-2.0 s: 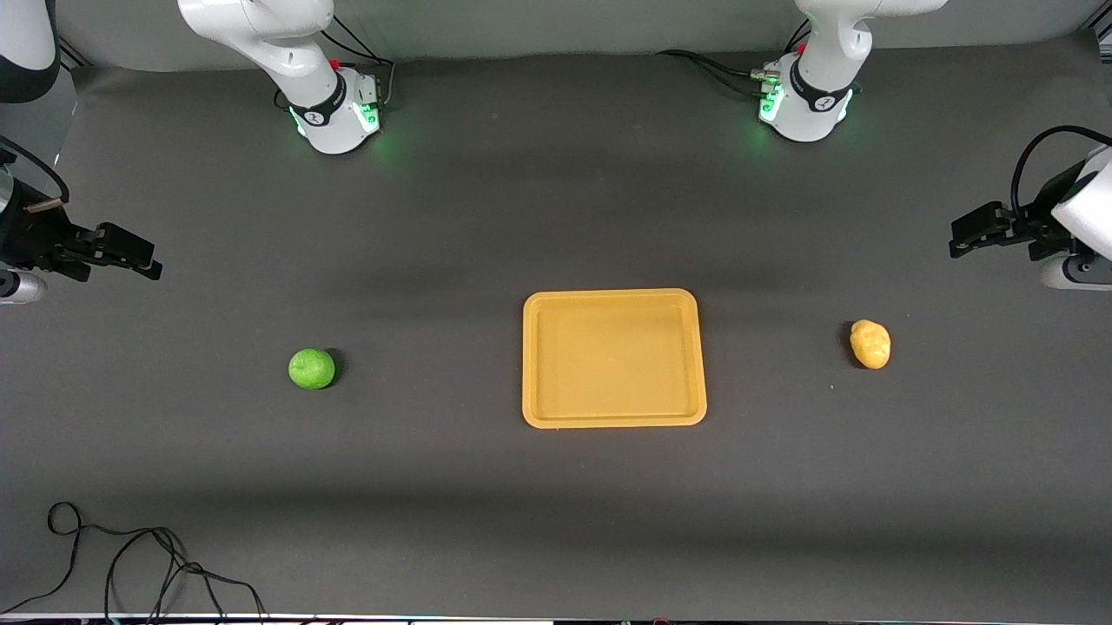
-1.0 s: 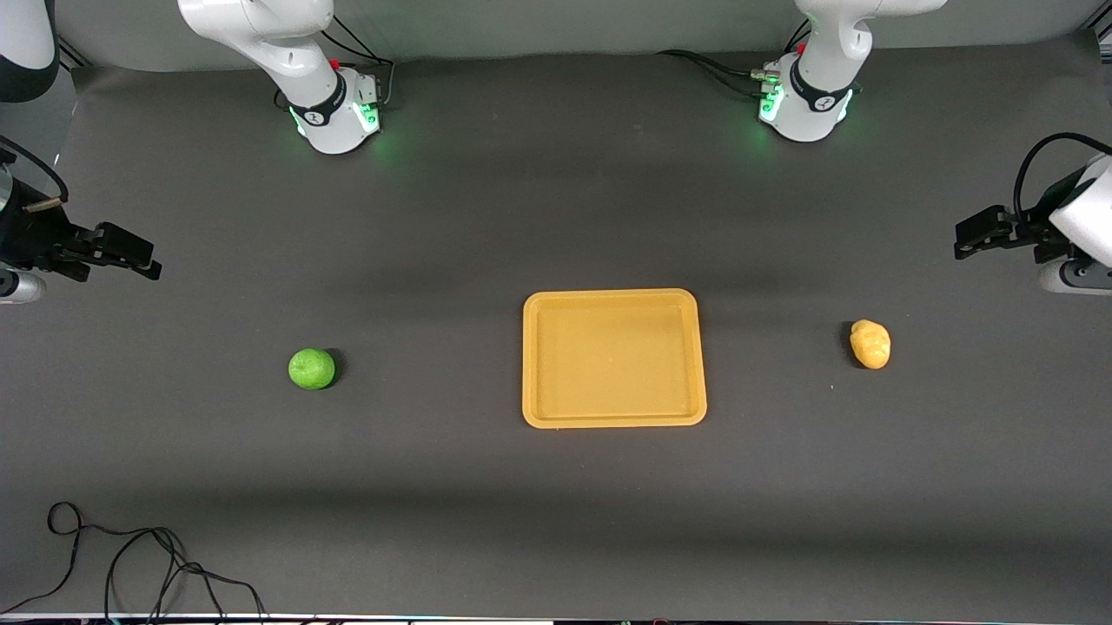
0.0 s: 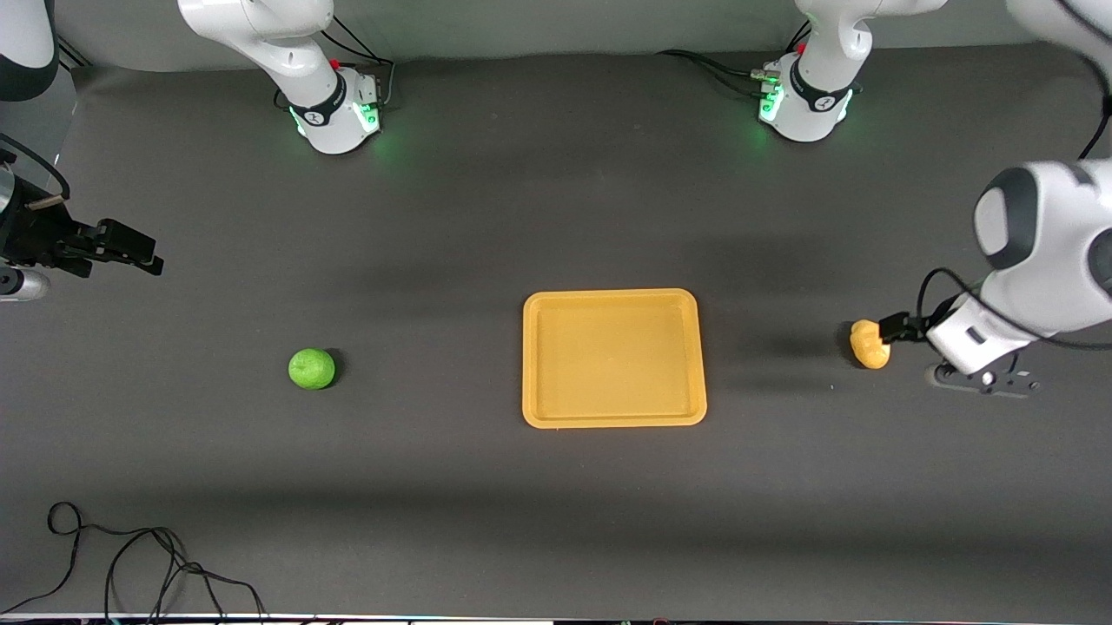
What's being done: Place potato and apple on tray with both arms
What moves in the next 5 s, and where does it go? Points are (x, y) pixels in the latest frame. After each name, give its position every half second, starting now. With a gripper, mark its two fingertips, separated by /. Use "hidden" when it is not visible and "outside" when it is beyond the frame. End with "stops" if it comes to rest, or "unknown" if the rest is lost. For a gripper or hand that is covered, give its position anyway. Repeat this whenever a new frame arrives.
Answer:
yellow potato: (870, 344) (870, 344) (870, 344) (870, 344) (847, 336) (814, 326) (781, 315) (728, 318) (673, 322) (632, 326) (638, 332)
robot's left gripper: (887, 341)/(944, 348) (881, 374)/(930, 382) (861, 374)/(907, 380) (854, 366)/(899, 372) (859, 353)/(894, 358) (853, 350)/(880, 353) (776, 331)/(805, 329) (680, 335)/(706, 329) (626, 334)/(650, 326) (626, 343)/(650, 334) (640, 352)/(664, 344)

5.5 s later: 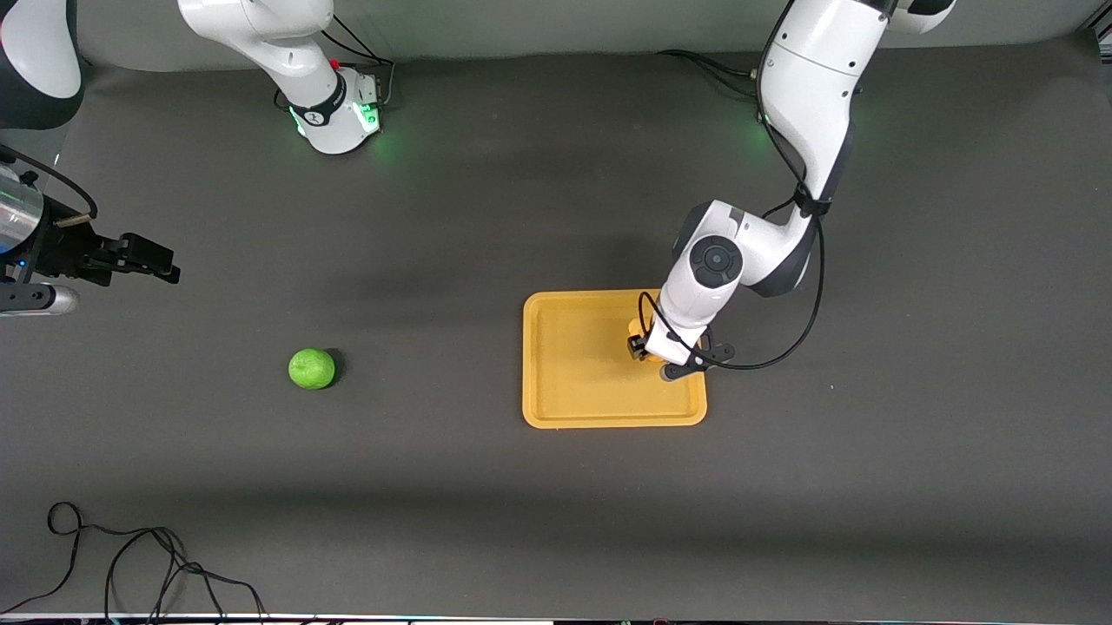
green apple: (311, 368) (311, 368) (311, 368) (311, 368) (311, 368) (310, 368) (293, 366) (307, 310) (478, 296) (570, 319) (576, 336)
robot's left gripper: (640, 356)/(668, 346) (647, 361)/(692, 345) (739, 301)/(798, 295) (911, 234)/(978, 236) (996, 197)/(1067, 201) (1005, 181)/(1077, 185) (982, 183)/(1052, 187) (981, 192)/(1053, 196) (1012, 209)/(1095, 208) (999, 208)/(1080, 209) (997, 209)/(1077, 210)
robot's right gripper: (112, 279)/(175, 277) (115, 281)/(177, 278) (185, 319)/(241, 315) (245, 354)/(294, 352) (274, 369)/(320, 367) (288, 369)/(327, 366) (273, 371)/(309, 369) (252, 309)/(299, 305) (482, 272)/(528, 273) (545, 332)/(584, 334) (562, 345)/(598, 345)

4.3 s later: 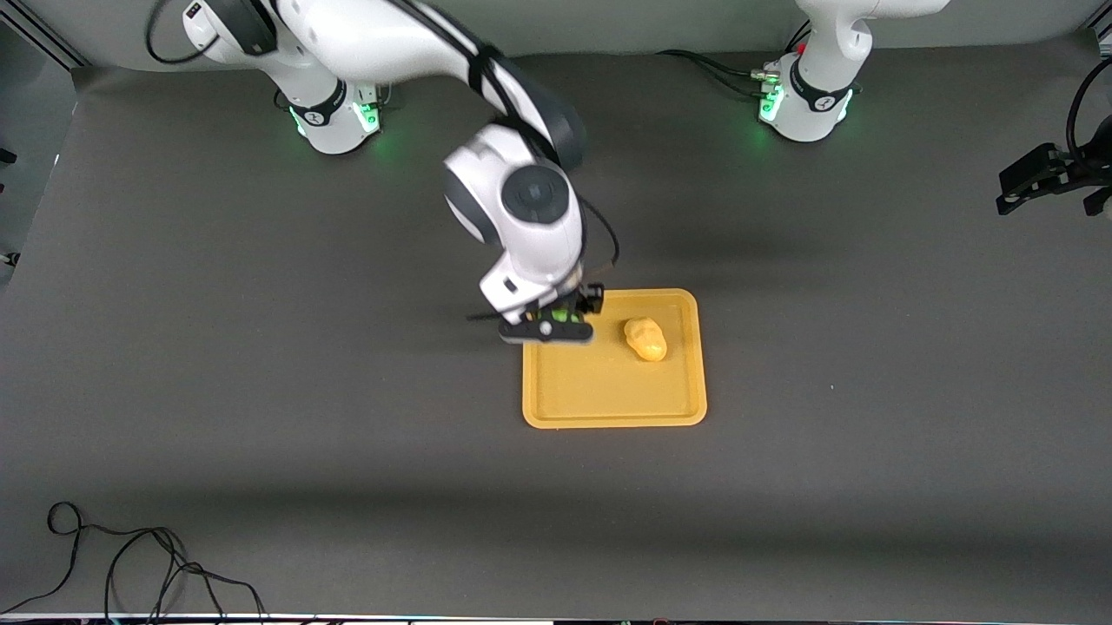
green apple: (568, 312) (574, 329) (580, 346) stops
robot's left gripper: (1004, 208)/(1085, 208) (998, 209)/(1078, 209) (995, 210)/(1074, 211) (995, 210)/(1075, 211) (995, 210)/(1075, 211) (995, 210)/(1076, 211) (998, 210)/(1080, 210) (1000, 212)/(1083, 212) (1001, 214)/(1082, 215) (1001, 213)/(1083, 214) (1009, 217)/(1061, 218)
robot's right gripper: (535, 313)/(576, 315) (558, 342)/(595, 343) (562, 350)/(598, 350) (562, 352)/(597, 352) (555, 357)/(602, 358) (510, 322)/(570, 326) (298, 267)/(370, 267) (105, 267)/(173, 264) (73, 260)/(139, 261) stops

